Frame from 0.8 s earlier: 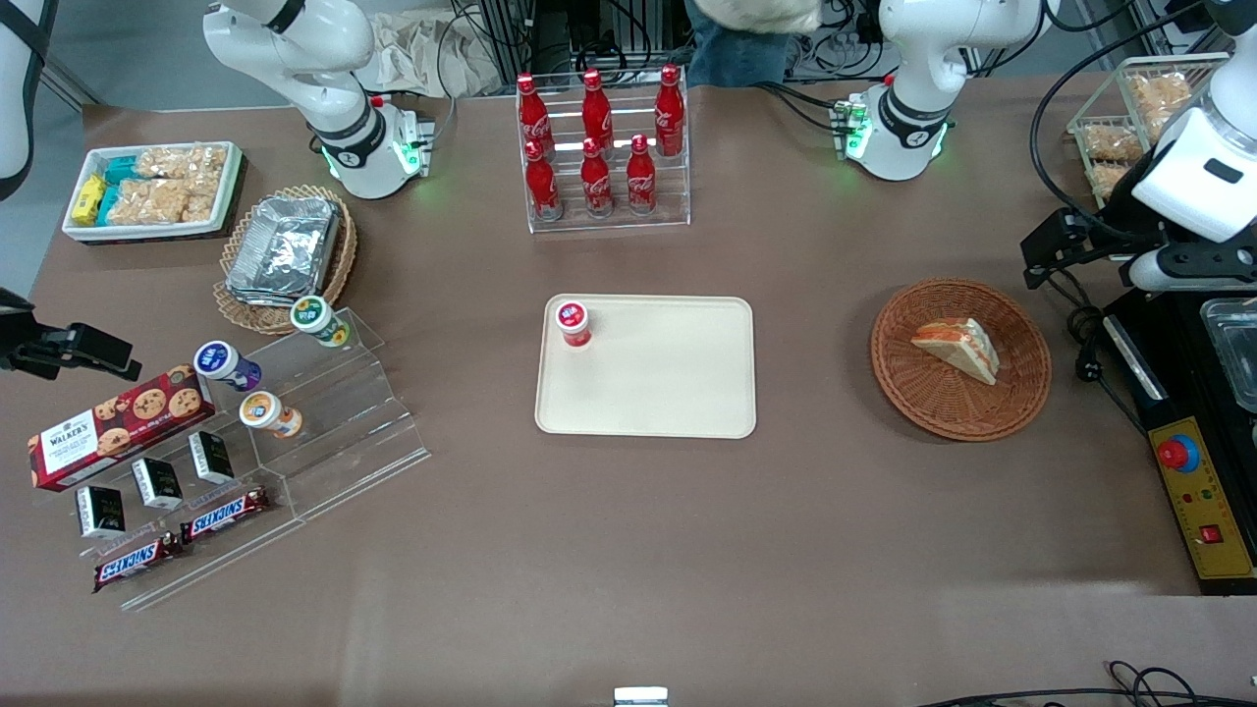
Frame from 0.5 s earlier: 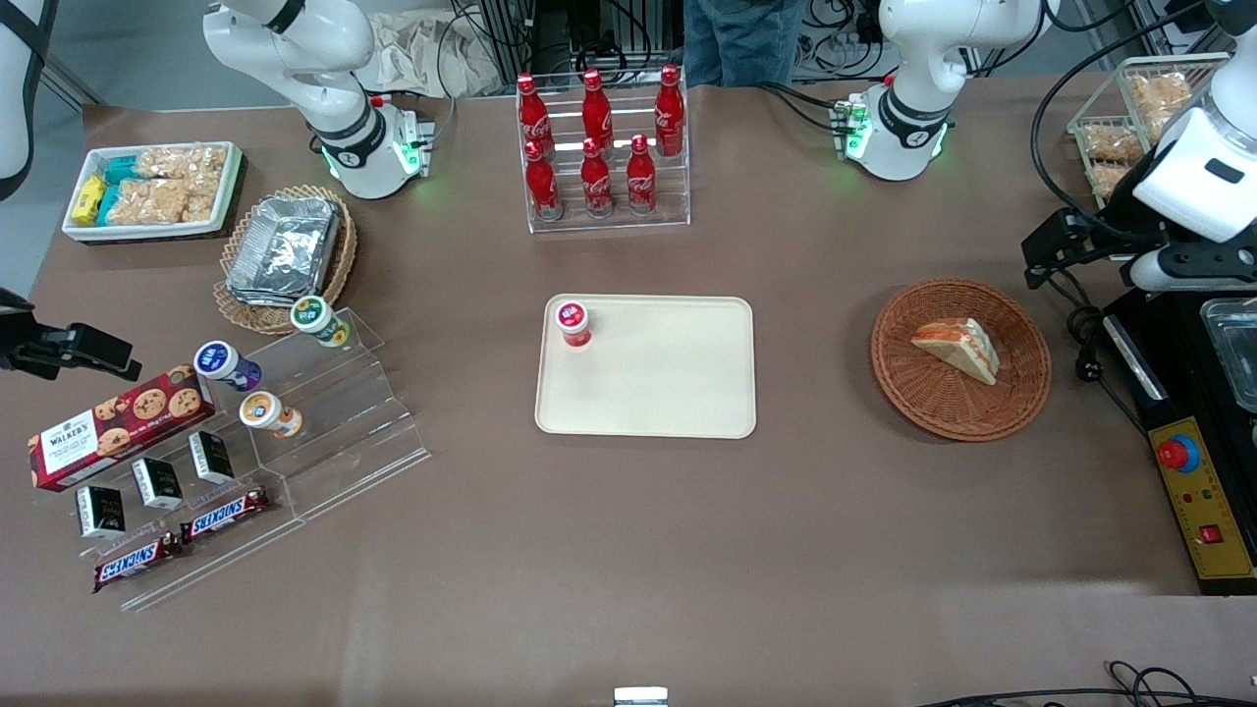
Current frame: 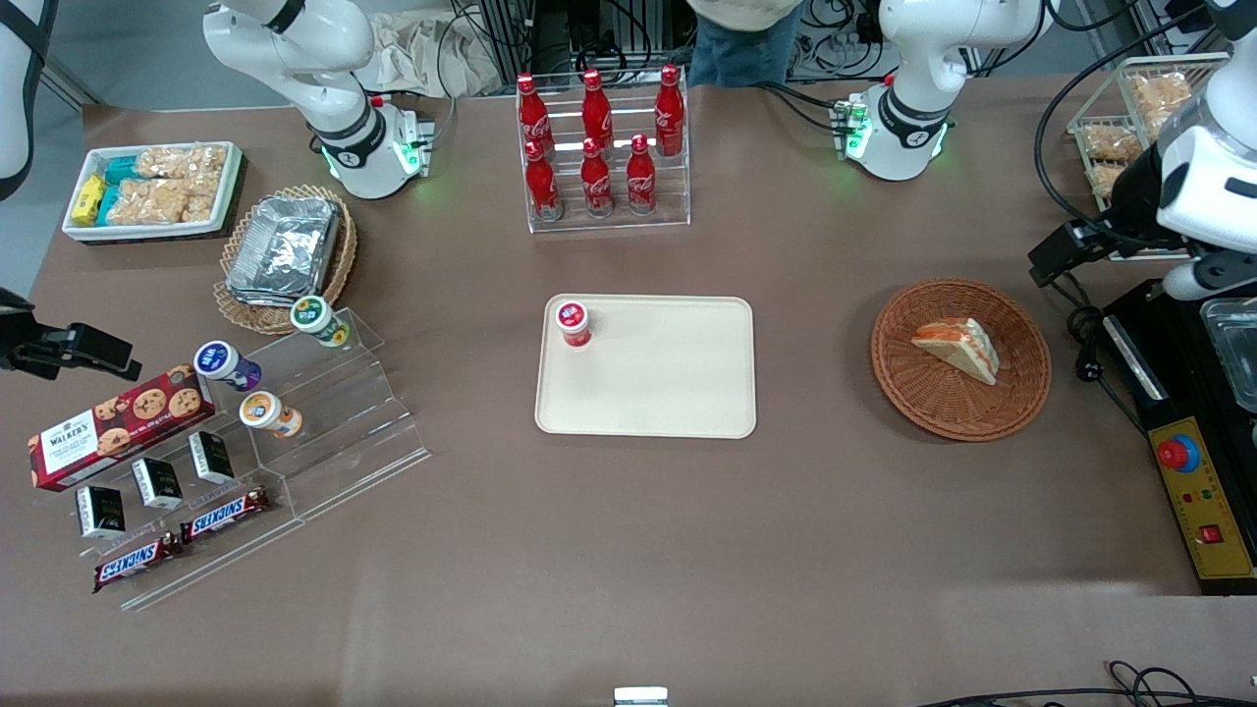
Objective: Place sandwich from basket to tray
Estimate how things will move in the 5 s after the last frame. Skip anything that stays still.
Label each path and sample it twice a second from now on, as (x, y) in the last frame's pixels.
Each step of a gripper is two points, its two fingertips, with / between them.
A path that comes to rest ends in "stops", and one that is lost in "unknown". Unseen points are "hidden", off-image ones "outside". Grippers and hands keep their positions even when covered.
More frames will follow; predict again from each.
triangular sandwich: (958, 348) (958, 348) (958, 348) (958, 348) (958, 348) (959, 348) (961, 347) (986, 328) (910, 336) (833, 344) (773, 350)
gripper: (1037, 282)/(1112, 256) (1033, 281)/(1083, 232) (1017, 306)/(1057, 260) (968, 343)/(1001, 299) (953, 348)/(983, 306) (945, 352)/(972, 310) (958, 353)/(969, 333) (985, 323)/(994, 313) (903, 297)/(916, 292) (805, 320)/(818, 319) (760, 328)/(772, 328)

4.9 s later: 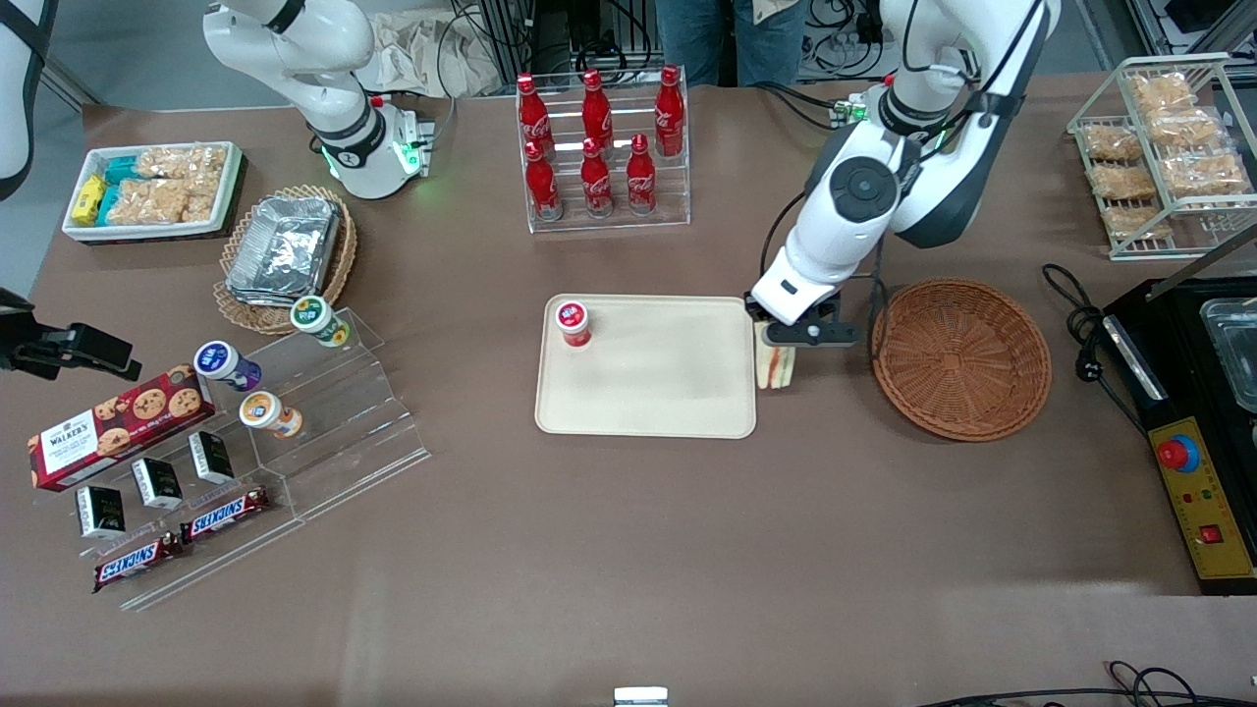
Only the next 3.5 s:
triangular sandwich: (776, 350) (764, 351) (751, 352) (739, 353) stops
gripper: (768, 326)/(781, 326) (746, 333)/(757, 334) (732, 334)/(743, 335) (734, 336)/(744, 337) (725, 337)/(760, 340) (717, 337)/(770, 339) (759, 335)/(824, 333) (890, 312)/(963, 308)

